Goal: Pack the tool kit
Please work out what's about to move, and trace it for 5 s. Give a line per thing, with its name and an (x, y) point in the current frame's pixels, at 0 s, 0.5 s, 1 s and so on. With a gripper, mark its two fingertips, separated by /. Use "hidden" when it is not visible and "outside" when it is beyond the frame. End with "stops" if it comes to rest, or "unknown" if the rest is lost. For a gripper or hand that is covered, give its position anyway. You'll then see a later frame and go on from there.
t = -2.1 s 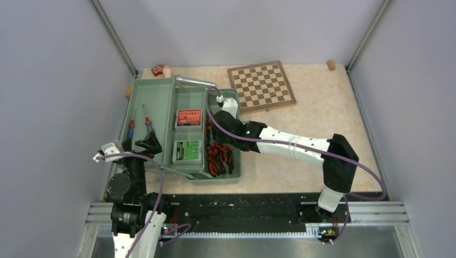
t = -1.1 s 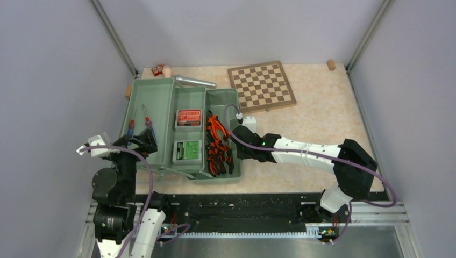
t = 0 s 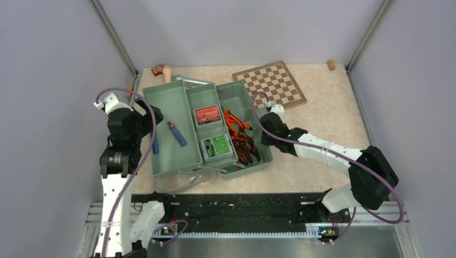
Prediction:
green toolbox with clear lid: (204, 130) (211, 130) (211, 130) (211, 130) (211, 130) (213, 128) (210, 127) (207, 127) (209, 124) (214, 121) (221, 123)
wooden chessboard: (269, 88) (276, 88) stops
orange-handled pliers: (236, 121) (242, 121) (242, 121) (242, 121) (242, 121) (242, 121) (239, 124) (235, 128) (234, 130) (236, 131) hidden
robot's left gripper: (140, 123)/(157, 109) (136, 135)/(146, 119) (148, 140)/(157, 127) (150, 127)/(158, 120) (160, 120)/(161, 119) (154, 112)/(155, 112) (152, 98)/(153, 98) (152, 85)/(153, 85) (172, 73)/(173, 73) (215, 63)/(218, 66) (227, 54)/(244, 61)
robot's right gripper: (266, 136)/(266, 136) (272, 137)/(273, 137) (272, 137)/(272, 137) (271, 137)/(271, 137) (271, 137)/(271, 137) (270, 137)/(271, 137) (262, 141)/(264, 141) (245, 147)/(252, 147) (241, 148)/(248, 150) (239, 151)/(247, 153) (238, 155)/(247, 158)

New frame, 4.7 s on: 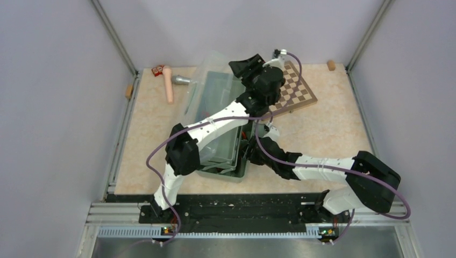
green toolbox with clear lid: (217, 121) (223, 125) stops
robot's left gripper: (229, 62)/(236, 69) (227, 54)/(247, 60) (187, 67)/(212, 63) (180, 99)/(202, 94) (188, 117)/(209, 114) (191, 122)/(211, 118) (194, 122)/(214, 118) stops
robot's right gripper: (239, 151)/(247, 154) (238, 155)/(248, 159) (244, 148)/(256, 151) (268, 125)/(280, 131) (260, 128)/(267, 133) (256, 127)/(260, 131) (255, 127)/(256, 135) (252, 126)/(252, 132) (253, 126)/(254, 132) (255, 128)/(257, 133) (251, 126)/(252, 128)

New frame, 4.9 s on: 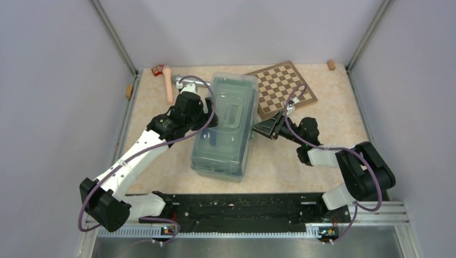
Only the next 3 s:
robot's left gripper: (197, 122)/(217, 119) (196, 121)/(215, 118) (195, 121)/(215, 117) (197, 123)/(217, 119) (197, 123)/(216, 118) (177, 118)/(198, 111) (131, 124)/(155, 114)
robot's right gripper: (252, 125)/(252, 127) (252, 123)/(254, 125) (258, 124)/(261, 126) (253, 126)/(255, 128) (252, 126)/(253, 129) (265, 119)/(270, 124) (312, 98)/(334, 103)

